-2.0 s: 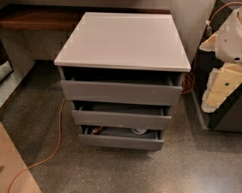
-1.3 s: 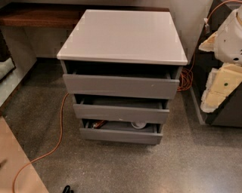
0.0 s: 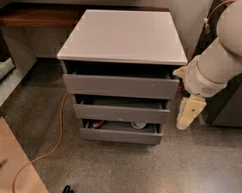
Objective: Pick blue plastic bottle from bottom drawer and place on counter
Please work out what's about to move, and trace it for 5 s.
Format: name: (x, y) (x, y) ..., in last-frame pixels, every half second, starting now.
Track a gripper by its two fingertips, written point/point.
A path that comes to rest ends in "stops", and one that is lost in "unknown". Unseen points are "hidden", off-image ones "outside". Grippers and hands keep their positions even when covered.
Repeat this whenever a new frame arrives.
robot gripper: (174, 73)/(181, 127) (168, 83)/(175, 134) (165, 90)/(172, 138) (156, 95)/(160, 140) (141, 101)/(138, 141) (132, 104)/(128, 142) (129, 108)/(124, 144) (128, 113)/(122, 148) (126, 117)/(121, 151) (128, 121)/(123, 153) (130, 124)/(125, 156)

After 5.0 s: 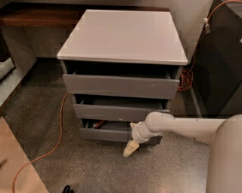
robot gripper: (130, 124)/(125, 156) (133, 126)/(128, 158) (136, 129)/(130, 159) (138, 130)/(133, 159) (138, 129)/(134, 158) (139, 129)/(136, 157) (137, 129)/(135, 156) (135, 129)/(134, 156) (133, 127)/(133, 154) (130, 126)/(130, 152) (129, 127)/(128, 151)

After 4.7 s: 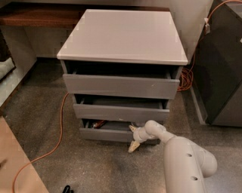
gray drawer: (122, 118) (122, 118) (122, 119) (122, 121) (122, 122) (122, 123) (121, 125) (121, 126) stops
plastic bottle with blue label: hidden hidden hidden (117, 119) (117, 121) (117, 122) (117, 123) (116, 124) stops
orange soda can: (99, 124) (99, 124) (99, 124) (99, 126) (98, 127) (98, 128) (98, 129) (98, 131) stops
white bowl: (139, 122) (139, 122) (139, 123) (138, 124) (138, 125) (138, 126) (138, 128) (138, 129) stops
robot gripper: (129, 126)/(129, 152) (128, 127)/(127, 150) (128, 129)/(127, 144) (127, 132)/(127, 139) (127, 133)/(127, 140) (127, 134)/(126, 142) (127, 136)/(127, 144) (127, 138)/(127, 146) (127, 139)/(127, 147) stops

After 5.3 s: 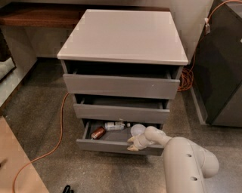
gray drawer: (121, 128) (121, 131) (121, 135) stops
plastic bottle with blue label: (116, 126) (116, 129) (115, 132) (115, 132) (115, 132) (115, 132) (115, 132) (115, 132) (115, 132) (115, 133) (115, 134)
orange soda can: (98, 133) (98, 137) (95, 140) (95, 140) (95, 140) (95, 140) (95, 140) (95, 140) (95, 140) (95, 140) (95, 142)
white bowl: (138, 131) (139, 135) (139, 139) stops
robot gripper: (128, 141)/(127, 149) (131, 141)/(131, 162) (137, 144)/(137, 173) (137, 143)/(137, 172) (135, 141)/(137, 170) (134, 139)/(136, 166) (131, 141)/(132, 153) (130, 145)/(130, 147) (129, 145)/(129, 147) (127, 147)/(128, 149) (127, 149)/(128, 151)

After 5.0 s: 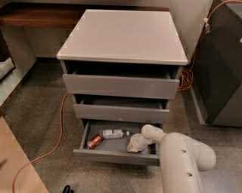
gray drawer: (120, 136) (120, 139) (120, 143) (120, 143) (119, 144) (119, 147) (119, 150) (119, 151) (119, 152) stops
plastic bottle with blue label: (115, 134) (114, 136) (114, 141) (114, 141) (114, 142) (113, 146) (113, 148) (113, 149) (113, 151) stops
orange soda can: (95, 142) (95, 145) (95, 151) (96, 152) (96, 153) (95, 156) (94, 159) (94, 161) (94, 162) stops
white bowl: (139, 141) (140, 143) (141, 148) (141, 148) (141, 149) (141, 152) (142, 155) (142, 156) (143, 158) stops
robot gripper: (127, 149)/(128, 151) (128, 152)/(128, 154) (128, 158)/(128, 159) (128, 158)/(128, 160) (127, 159)/(128, 161) (127, 164)/(127, 166) (126, 166)/(127, 169) (125, 168)/(126, 171) (122, 169)/(123, 172) (119, 168)/(120, 171) (116, 165)/(118, 168)

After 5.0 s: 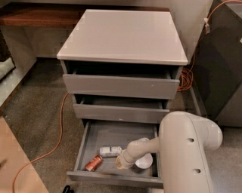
robot gripper: (116, 165)/(118, 168) (112, 161)/(113, 163) (105, 149)/(109, 163) (106, 142)/(113, 169) (108, 140)/(115, 170) (111, 139)/(116, 168) (113, 139)/(117, 167) (112, 138)/(115, 165) (112, 139)/(114, 164) (112, 141)/(114, 161) (112, 144)/(113, 158)

